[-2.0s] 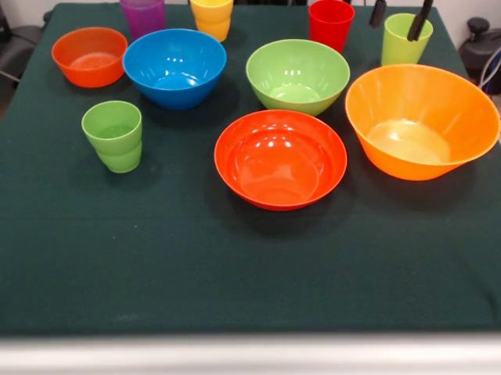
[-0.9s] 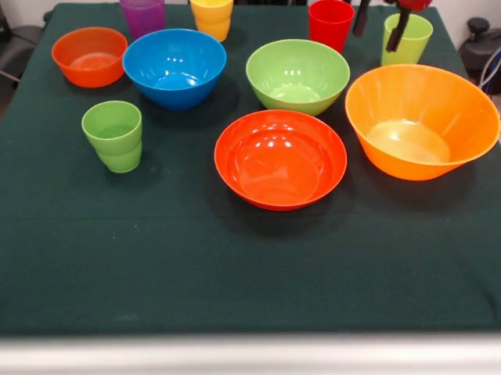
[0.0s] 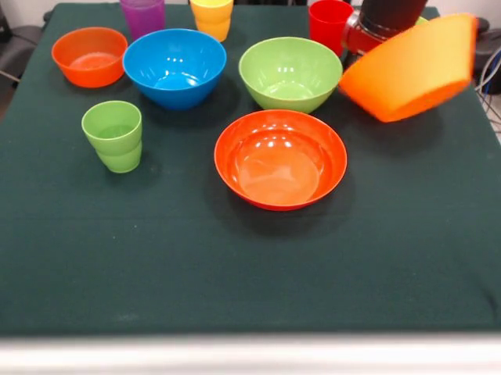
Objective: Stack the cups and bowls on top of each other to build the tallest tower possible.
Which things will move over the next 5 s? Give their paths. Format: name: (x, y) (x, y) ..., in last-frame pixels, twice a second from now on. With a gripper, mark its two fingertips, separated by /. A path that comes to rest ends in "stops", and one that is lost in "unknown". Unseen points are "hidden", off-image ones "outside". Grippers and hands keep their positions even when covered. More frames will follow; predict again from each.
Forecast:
large yellow-orange bowl: (412, 69) (394, 80) (402, 86) (422, 108) (425, 110) (425, 110) (425, 110) (425, 110) (413, 105) (402, 99) (402, 101)
gripper: (360, 99)/(346, 91) (348, 99)/(348, 99) (357, 98)/(357, 98) (353, 59)/(353, 59) (354, 39)/(354, 39) (393, 43)/(370, 30) (394, 61)/(366, 48) (398, 87)/(369, 77) (382, 99)/(356, 90) (372, 101)/(346, 92) (377, 82)/(351, 72)

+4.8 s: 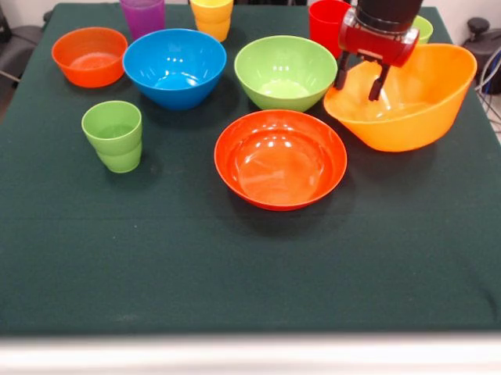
large yellow-orange bowl: (401, 98) (405, 106) (406, 108) (400, 107) (398, 107) (397, 106) (397, 106) (397, 106) (397, 106) (398, 107) (397, 101)
gripper: (372, 98)/(347, 90) (375, 66)/(348, 55) (375, 67)/(347, 57) (379, 93)/(353, 85) (351, 76)/(324, 68) (303, 41)/(272, 33) (342, 88)/(311, 83) (360, 80)/(330, 78) (345, 54)/(316, 51) (355, 74)/(327, 72) (358, 75)/(332, 72)

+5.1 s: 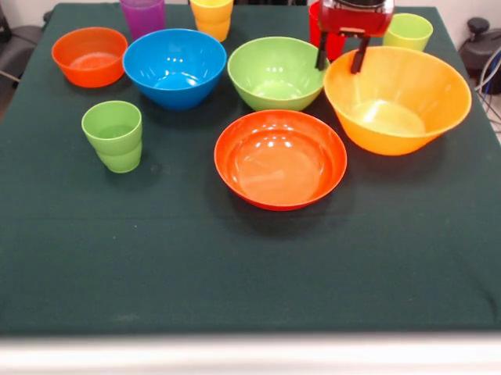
large yellow-orange bowl: (397, 99) (396, 82) (389, 64) (366, 59) (395, 74) (416, 90) stops
green bowl: (279, 75) (276, 74) (270, 74) (270, 72) (256, 74) (252, 71) (242, 6) (240, 0) (245, 24) (266, 138) (305, 146)
shallow red bowl: (280, 160) (280, 160) (280, 160) (280, 160) (280, 160) (280, 160) (280, 160) (280, 160) (280, 160) (275, 155) (303, 163)
blue bowl: (175, 68) (173, 68) (166, 67) (164, 67) (154, 66) stops
smooth lime-green cup: (406, 43) (404, 39) (397, 24) (388, 19) stops
gripper: (355, 72)/(329, 70) (342, 66)/(317, 62) (336, 84)/(311, 80) (301, 90)/(300, 89) (297, 90)/(296, 90) (296, 82)/(295, 82) outside (293, 5)/(293, 5) (304, 47)/(304, 47) (325, 61)/(292, 47) (335, 65)/(298, 49)

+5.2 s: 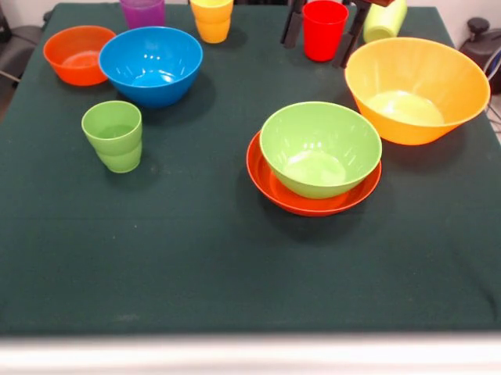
large yellow-orange bowl: (416, 90) (416, 90) (416, 90) (416, 90) (416, 90) (416, 90) (413, 89) (397, 78) (378, 60) stops
gripper: (336, 66)/(299, 50) (341, 66)/(302, 50) (333, 57)/(299, 42) (332, 76)/(302, 65) (355, 95)/(327, 87) (376, 86)/(348, 79) (375, 80)/(348, 74) (363, 86)/(339, 79) (361, 90)/(338, 83) (357, 90)/(341, 85) (344, 92)/(344, 92)

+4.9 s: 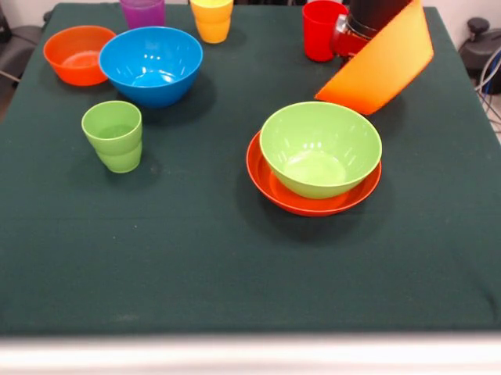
large yellow-orange bowl: (379, 61) (382, 59) (384, 56) (393, 62) (396, 62) (394, 63) (402, 66) (423, 63) (456, 92) (458, 92) (469, 68)
gripper: (343, 92)/(343, 92) (338, 92)/(338, 92) (325, 87)/(324, 86) (331, 84)/(307, 73) (339, 90)/(315, 79) (350, 115)/(325, 106) (367, 114)/(341, 106) (380, 107)/(370, 105) (387, 104)/(387, 104) (389, 99)/(389, 99) (407, 62)/(407, 62)

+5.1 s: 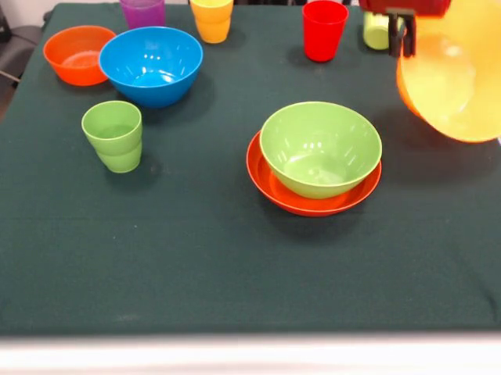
large yellow-orange bowl: (473, 60) (461, 39) (469, 54) (445, 75) (392, 86) (353, 100) (323, 123) stops
gripper: (407, 51)/(407, 51) (392, 14)/(392, 14) (411, 16)/(411, 16) (377, 56)/(377, 56) (306, 71)/(306, 71) (302, 55)/(289, 61) (333, 41)/(299, 57) (345, 34)/(310, 51) (326, 30)/(293, 39) (252, 15)/(220, 15) (231, 23)/(198, 20)

